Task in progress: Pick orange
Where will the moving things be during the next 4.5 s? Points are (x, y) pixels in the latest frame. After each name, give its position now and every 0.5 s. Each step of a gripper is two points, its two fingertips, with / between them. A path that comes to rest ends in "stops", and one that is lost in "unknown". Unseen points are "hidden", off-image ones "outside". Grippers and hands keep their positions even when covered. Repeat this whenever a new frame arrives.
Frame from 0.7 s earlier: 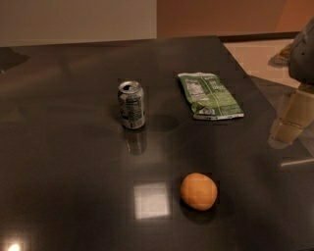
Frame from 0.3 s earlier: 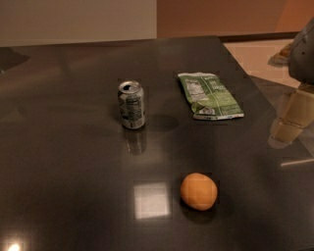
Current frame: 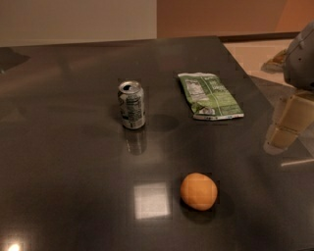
orange: (199, 191) (199, 191) (199, 191) (199, 191) (199, 191) (198, 191) (198, 190) (197, 183) (200, 173) (203, 161)
robot gripper: (271, 151)/(262, 69) (256, 172)/(238, 88) (242, 191)/(219, 105) (229, 208)/(203, 121) (221, 221)/(192, 132) (213, 224)/(187, 145) (200, 210)/(186, 167) (199, 202)/(187, 164) (203, 192)/(189, 153) (207, 182)/(192, 141)

